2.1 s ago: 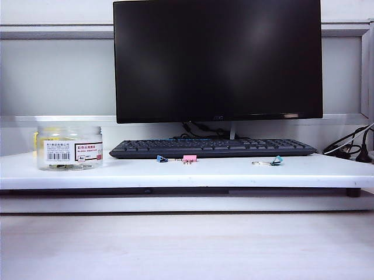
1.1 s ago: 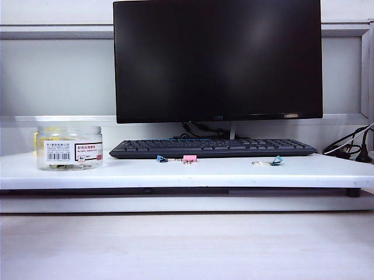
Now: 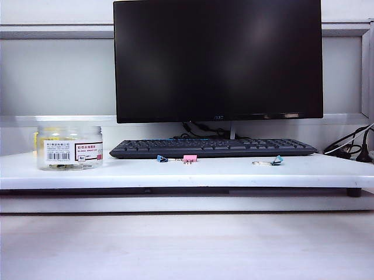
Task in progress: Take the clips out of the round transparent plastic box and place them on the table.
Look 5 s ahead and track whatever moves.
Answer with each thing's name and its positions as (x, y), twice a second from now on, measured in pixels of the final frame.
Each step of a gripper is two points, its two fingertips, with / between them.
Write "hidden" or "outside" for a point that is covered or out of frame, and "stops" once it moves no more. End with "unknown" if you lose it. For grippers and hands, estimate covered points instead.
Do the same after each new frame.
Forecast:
round transparent plastic box: (70, 148) (70, 148) (70, 148) (70, 148) (70, 148) (70, 148) (70, 148) (69, 148) (66, 148) (62, 148) (57, 148)
yellow binder clip: (69, 164) (69, 164) (69, 164) (69, 164) (69, 164) (69, 164) (69, 164) (69, 164) (65, 165) (62, 165) (58, 165)
yellow binder clip: (58, 164) (58, 164) (58, 164) (58, 164) (58, 164) (58, 164) (58, 164) (58, 164) (55, 165) (50, 165) (45, 165)
robot's left gripper: outside outside outside outside (21, 82)/(37, 72) (52, 108)/(66, 104) (60, 129)/(75, 126) (57, 125)/(73, 123) (59, 140)/(76, 137) (63, 146)/(79, 144) (48, 144)/(65, 144)
robot's right gripper: outside outside outside outside (207, 0)/(212, 19) (183, 41)/(194, 53) (148, 25)/(160, 39) (134, 20)/(146, 36) stops

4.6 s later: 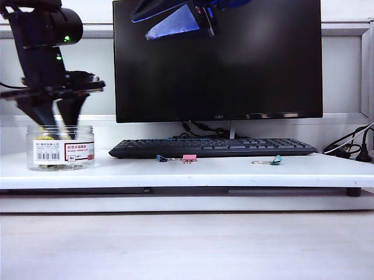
round transparent plastic box: (61, 148) (55, 148) (53, 148) (51, 148) (50, 148) (50, 148) (50, 148) (51, 148) (56, 147) stops
yellow binder clip: (61, 165) (56, 165) (54, 165) (53, 165) (52, 165) (52, 165) (56, 161) (63, 156) (68, 112) (103, 91) (127, 115)
yellow binder clip: (49, 165) (43, 165) (41, 165) (39, 165) (39, 165) (39, 165) (39, 165) (39, 165) (45, 164) stops
robot's left gripper: (60, 142)/(76, 141) (49, 145)/(67, 144) (55, 153)/(73, 151) (36, 149)/(55, 149) (43, 149)/(60, 149) (54, 152)/(64, 151) (61, 150)/(64, 150) (67, 149)/(70, 148) (65, 102)/(68, 102) (104, 83)/(106, 82) (129, 131)/(131, 131)
robot's right gripper: (133, 19)/(146, 35) (133, 19)/(146, 35) (133, 19)/(145, 35) (133, 17)/(145, 33) (132, 16)/(145, 32) (132, 17)/(145, 32) (133, 17)/(145, 32) (139, 24)/(151, 37) (149, 33)/(162, 44) (181, 45)/(193, 53) (195, 47)/(207, 56)

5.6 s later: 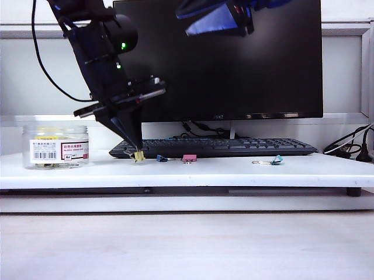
round transparent plastic box: (56, 148) (56, 148) (56, 148) (56, 148) (56, 148) (56, 148) (56, 148) (55, 148) (54, 148) (52, 148) (48, 148)
yellow binder clip: (46, 164) (46, 164) (46, 164) (46, 164) (46, 164) (46, 164) (46, 164) (45, 164) (44, 164) (41, 164) (38, 164)
robot's left gripper: (140, 149)/(142, 148) (139, 149)/(145, 148) (139, 129)/(150, 125) (84, 97)/(95, 97) (55, 105)/(68, 106) (45, 122)/(56, 124) (43, 141)/(53, 143) (39, 140)/(46, 143) (37, 140)/(41, 143) (38, 142)/(40, 143) (36, 147)/(35, 148)
robot's right gripper: (178, 15)/(186, 31) outside/(183, 15) outside/(182, 12) outside/(181, 11) outside/(174, 16) stops

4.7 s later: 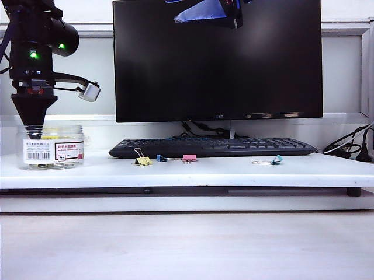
round transparent plastic box: (50, 148) (46, 148) (43, 148) (29, 148) (27, 148) (28, 148) (35, 148) (37, 148) (40, 147) (43, 146) (43, 146)
yellow binder clip: (40, 164) (36, 164) (32, 164) (14, 164) (9, 164) (10, 164) (18, 164) (19, 164) (22, 163) (26, 162) (26, 162)
robot's left gripper: (37, 142)/(37, 144) (37, 150)/(36, 152) (38, 150)/(36, 153) (30, 161)/(27, 163) (24, 160)/(23, 163) (29, 161)/(29, 161) (29, 158)/(30, 162) (34, 162)/(36, 166) (38, 165)/(38, 165) (42, 159)/(43, 160) (46, 134)/(47, 135)

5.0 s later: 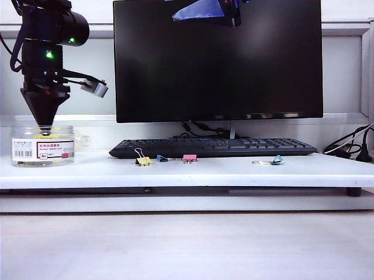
round transparent plastic box: (43, 146) (43, 146) (43, 147) (45, 147) (47, 147) (50, 146) (53, 146) (54, 146) (53, 146) (54, 146) (57, 146)
yellow binder clip: (26, 162) (26, 162) (25, 162) (27, 163) (31, 162) (34, 162) (36, 161) stops
robot's left gripper: (46, 134)/(47, 135) (47, 146)/(48, 146) (44, 152)/(51, 154) (41, 161)/(48, 164) (49, 168)/(52, 169) (56, 167)/(58, 167) (61, 159)/(63, 159) (59, 145)/(61, 145) (50, 146)/(58, 148) (48, 163)/(54, 165) (58, 163)/(60, 164)

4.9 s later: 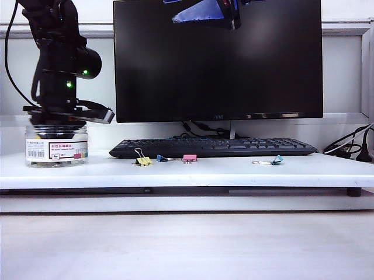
round transparent plastic box: (57, 146) (58, 146) (58, 146) (58, 146) (58, 146) (58, 146) (58, 146) (60, 146) (63, 146) (64, 145) (71, 145)
yellow binder clip: (39, 162) (40, 161) (40, 161) (40, 161) (40, 161) (40, 161) (41, 161) (43, 161) (46, 160) (47, 159) (55, 159)
robot's left gripper: (56, 163)/(60, 164) (60, 162)/(61, 162) (61, 143)/(62, 143) (61, 146)/(62, 146) (68, 146)/(68, 147) (61, 159)/(61, 160) (65, 161)/(64, 163) (73, 163)/(73, 164) (73, 162)/(73, 163) (70, 160)/(71, 162) (77, 164)/(78, 167)
robot's right gripper: (165, 1)/(173, 18) (164, 1)/(172, 18) (164, 7)/(172, 24) stops

